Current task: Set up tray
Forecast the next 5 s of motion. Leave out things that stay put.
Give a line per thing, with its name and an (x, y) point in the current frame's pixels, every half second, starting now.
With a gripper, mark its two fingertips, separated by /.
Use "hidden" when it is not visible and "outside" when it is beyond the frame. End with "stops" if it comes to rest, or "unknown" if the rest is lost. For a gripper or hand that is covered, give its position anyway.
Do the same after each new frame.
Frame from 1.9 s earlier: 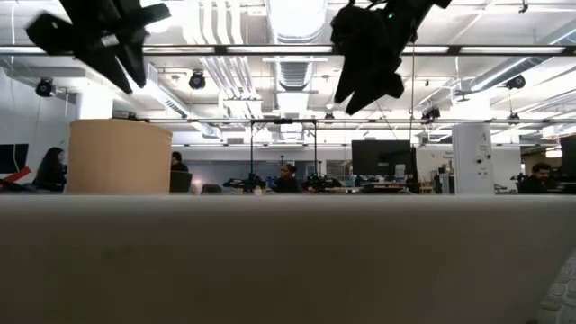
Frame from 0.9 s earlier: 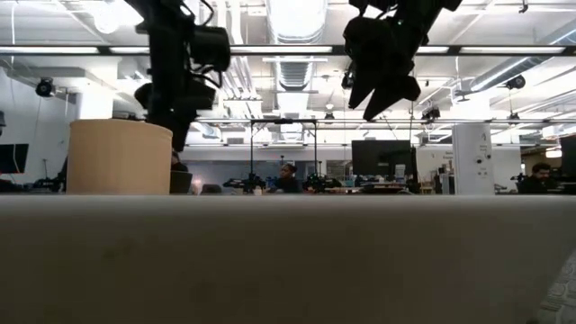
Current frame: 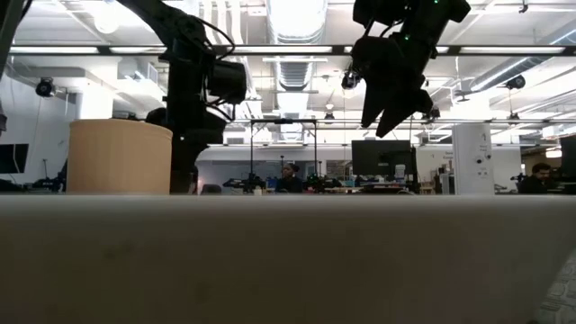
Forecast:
dark ribbed bowl: (171, 184) (172, 184) (185, 162) (222, 77) (248, 41) (246, 28) (199, 64) (175, 103) (185, 109) stops
robot's left gripper: (177, 179)/(185, 183) (176, 187)/(179, 189) (182, 171)/(182, 171) (233, 30)/(233, 30) outside outside outside (127, 67)/(127, 67) (139, 70)/(99, 40) outside outside
robot's right gripper: (366, 127)/(378, 136) (365, 127)/(378, 136) (365, 128)/(378, 136) (366, 128)/(377, 136) (370, 132)/(377, 138) (396, 137)/(401, 142) (407, 124)/(413, 132) (452, 119)/(456, 127) (478, 113)/(481, 123) (475, 115)/(479, 123) (505, 150)/(513, 146)

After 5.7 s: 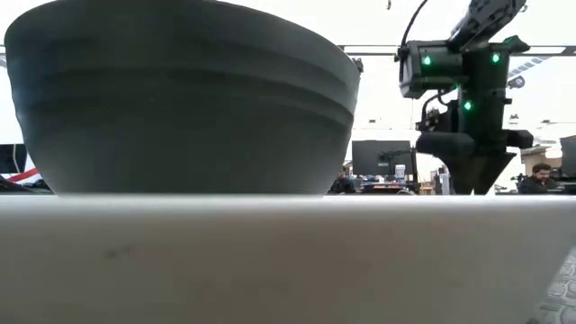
gray cloth napkin: hidden hidden hidden (508, 176) (512, 168) (524, 181) (529, 200) stops
robot's right gripper: (464, 202)/(478, 198) (474, 223)/(490, 219) (484, 224)/(489, 223) (467, 184)/(467, 184) (473, 126)/(473, 126) (482, 169)/(482, 170) (514, 204)/(514, 205) (489, 162)/(506, 178) outside/(564, 84) outside outside

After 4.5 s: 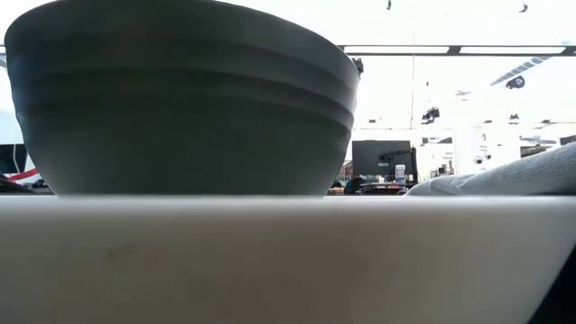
dark ribbed bowl: (183, 110) (183, 110) (183, 110) (183, 110) (183, 110) (183, 110) (183, 110) (183, 110) (176, 110) (155, 110) (142, 112)
white plate: (252, 268) (252, 268) (252, 268) (252, 268) (252, 268) (252, 268) (252, 268) (252, 268) (245, 268) (224, 268) (200, 267)
gray cloth napkin: (527, 200) (527, 200) (527, 200) (527, 200) (527, 200) (527, 200) (527, 200) (527, 200) (527, 203) (521, 196) (505, 193)
robot's left gripper: outside outside (228, 9)/outside (201, 27)/(201, 12) (199, 28)/(197, 14) (197, 30)/(196, 16) (197, 30)/(196, 16) (195, 33)/(194, 20) (186, 45)/(183, 34) stops
robot's right gripper: outside outside outside outside outside outside outside (508, 137)/(510, 138) (480, 199)/(482, 199) (531, 225)/(533, 226) (456, 196)/(457, 196)

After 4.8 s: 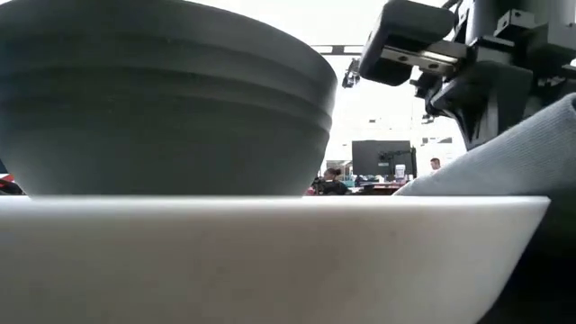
dark ribbed bowl: (153, 110) (121, 117) stops
white plate: (221, 268) (162, 265) stops
gray cloth napkin: (513, 184) (493, 209) (522, 230) (522, 227) (522, 230) (522, 232) (521, 233) (514, 238) stops
metal fork: hidden hidden (500, 215) (511, 196) (510, 212) (509, 221) (504, 221) (480, 221) stops
robot's right gripper: (500, 201)/(502, 201) (452, 254)/(454, 255) outside (517, 200)/(520, 201) (504, 196)/(545, 207) outside outside (526, 236)/(528, 237) outside outside outside

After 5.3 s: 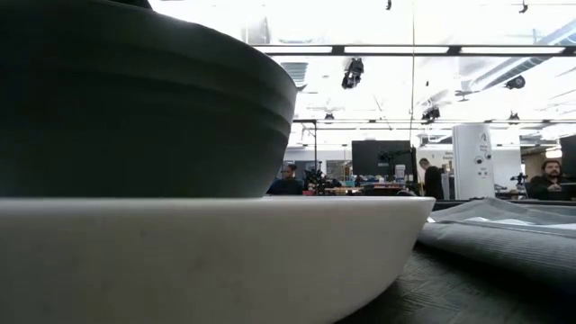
table knife: hidden hidden hidden hidden hidden hidden (524, 92) (514, 167) (510, 217) (511, 222) (511, 222)
robot's right gripper: outside outside outside outside outside outside (556, 75)/(560, 77) (526, 149)/(531, 151) (546, 214)/(558, 218) (529, 148)/outside (523, 112)/(549, 112)

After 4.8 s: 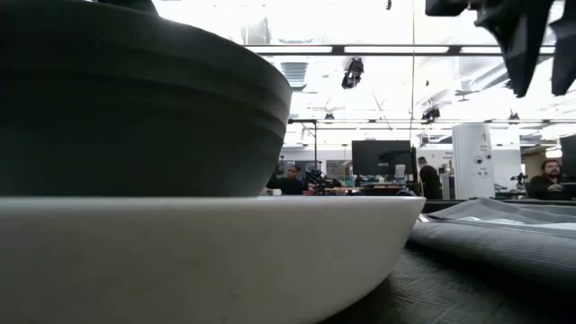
robot's left gripper: (177, 53)/(176, 40) (178, 53)/(176, 40) (177, 54)/(176, 40) (178, 55)/(178, 41) (179, 56)/(179, 43) (179, 56)/(180, 42) (181, 57)/(184, 43) (188, 67)/(193, 55) (200, 68)/(205, 56) stops
robot's right gripper: (528, 96)/(559, 95) (527, 154)/(550, 151) (497, 197)/(515, 194) (491, 213)/(507, 212) (472, 212)/(477, 213) (411, 179)/(430, 187) (422, 171)/(412, 168) (428, 202)/(410, 200) (430, 218)/(416, 216) (429, 207)/(429, 207) (442, 134)/(448, 136)

